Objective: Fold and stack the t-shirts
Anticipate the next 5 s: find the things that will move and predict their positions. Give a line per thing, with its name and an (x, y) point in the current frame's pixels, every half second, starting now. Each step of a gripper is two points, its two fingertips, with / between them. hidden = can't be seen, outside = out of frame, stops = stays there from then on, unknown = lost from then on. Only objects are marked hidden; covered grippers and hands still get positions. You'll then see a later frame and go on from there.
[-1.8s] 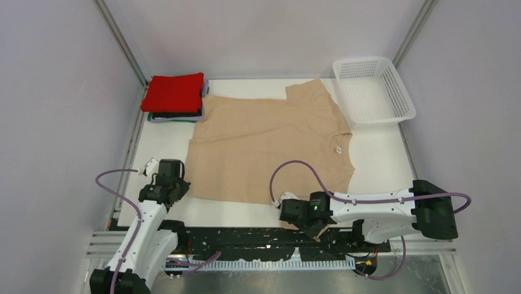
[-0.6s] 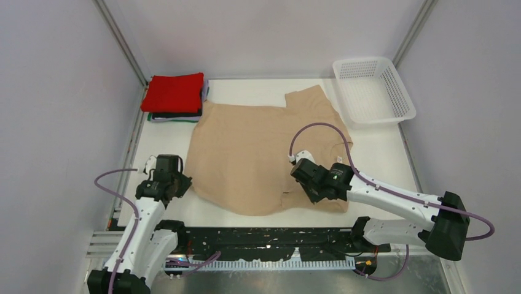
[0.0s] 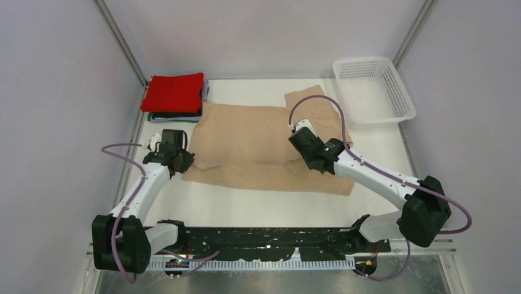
tan t-shirt: (269, 144) (269, 143) (269, 143) (269, 143) (269, 143) (271, 151) (275, 166) (277, 172) stops
robot's left gripper: (190, 162)/(191, 162) (192, 159)/(194, 157) (182, 150)/(196, 131) (201, 159)/(216, 143) (207, 158)/(223, 144) (208, 161)/(224, 147) (207, 193)/(224, 179) (209, 198)/(224, 184) (208, 199)/(224, 186) (193, 157)/(211, 142) (194, 137)/(211, 124)
robot's right gripper: (316, 158)/(317, 158) (314, 147)/(317, 145) (315, 136)/(337, 130) (286, 165)/(305, 157) (293, 151)/(313, 148) (296, 155)/(316, 153) (302, 178)/(324, 174) (306, 180)/(329, 177) (309, 180)/(331, 177) (305, 162)/(327, 160) (304, 161)/(326, 158)

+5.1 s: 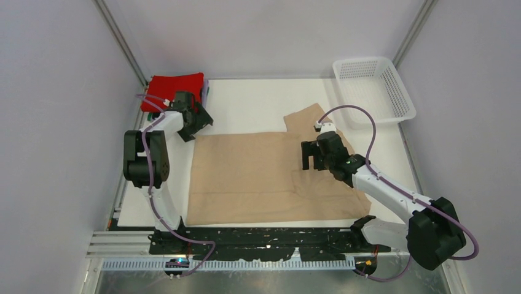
tan t-shirt: (278, 172) (278, 172) (278, 172) (284, 171) (289, 171) (290, 171) (290, 171) (292, 171) (294, 171) stops
robot's left gripper: (195, 137)/(211, 124) (198, 135)/(214, 122) (193, 132)/(209, 119) (196, 139)/(213, 126) (204, 140)/(221, 127) (211, 138)/(221, 131) (213, 136)/(222, 131) (210, 139)/(219, 134) (212, 141)/(221, 135) (210, 136)/(219, 129) (214, 135)/(221, 130)
robot's right gripper: (304, 161)/(326, 158) (305, 162)/(327, 159) (306, 164)/(328, 162) (313, 165)/(334, 168) (321, 168)/(343, 173) (323, 169)/(345, 175) (324, 168)/(346, 173) (327, 172)/(348, 179) (336, 169)/(356, 179) stops

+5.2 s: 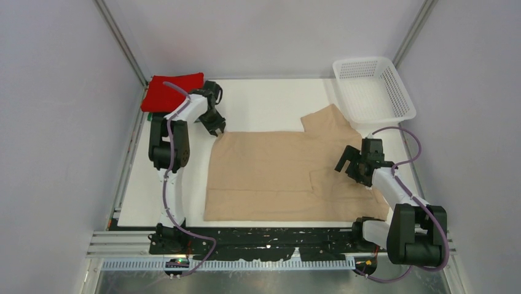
tan t-shirt: (296, 171) (296, 171) (296, 171) (296, 172) (296, 172) (296, 173) (296, 173) (296, 174) (296, 180) (296, 188) (296, 189)
robot's left gripper: (218, 135)/(222, 132) (221, 134)/(221, 134) (221, 131)/(221, 131) (224, 143)/(224, 143) (227, 141)/(227, 141) (228, 139)/(228, 139) (228, 138)/(229, 138) (227, 143)/(227, 143) (221, 153)/(222, 153) (216, 161)/(216, 160) (205, 172)/(218, 167)
robot's right gripper: (337, 169)/(357, 180) (338, 171)/(358, 181) (332, 161)/(353, 168) (315, 106)/(336, 110) (312, 98)/(332, 100) (315, 109)/(330, 112) (329, 119)/(331, 119) (333, 122)/(334, 123) (341, 139)/(342, 139) (348, 161)/(350, 162) (336, 186)/(355, 191)

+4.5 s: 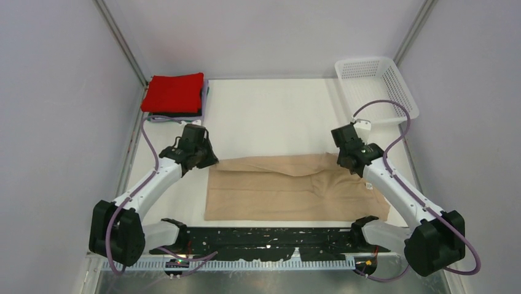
tan t-shirt: (296, 188) (296, 189) (296, 189) (296, 189) (296, 189) (292, 187) (279, 177) (258, 159) (264, 150) (267, 147) (267, 147)
robot's left gripper: (216, 160)/(216, 160) (205, 172)/(218, 167) (220, 163)/(240, 157) (228, 175)/(247, 169) (227, 175)/(247, 169) (228, 175)/(248, 169) (217, 187)/(237, 181) (222, 190)/(241, 184) (239, 184)/(258, 180) (255, 192)/(274, 190) (249, 183)/(269, 185)
robot's right gripper: (349, 161)/(350, 161) (337, 186)/(355, 191) (323, 168)/(346, 174) (314, 180)/(335, 187) (315, 201)/(336, 208) (323, 182)/(344, 193) (296, 148)/(314, 157) (269, 115)/(285, 122) (265, 98)/(281, 105) (269, 91)/(285, 98) (274, 91)/(294, 93)

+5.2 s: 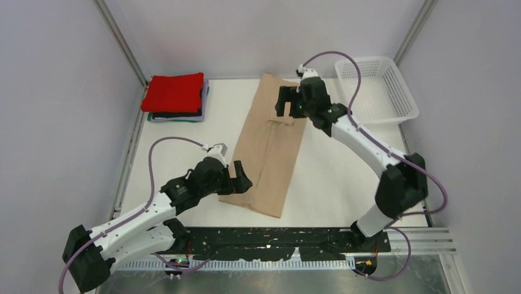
tan t-shirt: (267, 147) (268, 146) (269, 147) (270, 149) (272, 152) (277, 143) (276, 136) (276, 133) stops
robot's left gripper: (230, 184)/(251, 183) (215, 199)/(228, 195) (227, 198)/(228, 198) (226, 201)/(227, 201) (225, 202)/(226, 202) (235, 172)/(236, 171) (248, 137)/(249, 137) (253, 127)/(253, 127) (242, 129)/(260, 123) (230, 164)/(245, 157) (241, 161)/(244, 159)
robot's right gripper: (276, 109)/(298, 109) (265, 202)/(280, 187) (266, 221)/(276, 208) (271, 219)/(275, 213) (269, 226)/(270, 225) (282, 185)/(283, 184) (293, 156)/(294, 156) (293, 146)/(294, 145) (291, 139)/(312, 133) (270, 183)/(284, 166) (279, 185)/(287, 175)

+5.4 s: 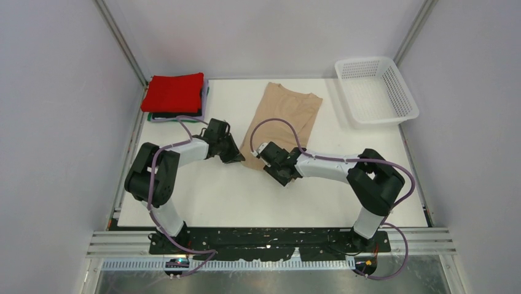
tan t-shirt: (279, 131) (279, 132) (270, 154) (261, 169) (258, 169) (260, 167) (262, 166) (263, 165) (263, 165) (267, 170) (271, 175)
robot's left gripper: (243, 159)/(243, 159) (242, 159)/(242, 159) (223, 167)/(224, 166) (203, 169)/(204, 168) (221, 150)/(222, 150) (241, 133)/(242, 132) (246, 135)/(255, 131) (246, 132)/(264, 126) (258, 135)/(276, 129) (246, 159)/(265, 153) (236, 160)/(257, 155)
robot's right gripper: (284, 179)/(290, 171) (287, 174)/(290, 171) (261, 204)/(261, 203) (243, 212)/(244, 211) (270, 178)/(270, 178) (288, 162)/(288, 162) (291, 163)/(296, 163) (291, 158)/(310, 155) (277, 168)/(293, 167) (280, 159)/(298, 158) (295, 147)/(315, 144)

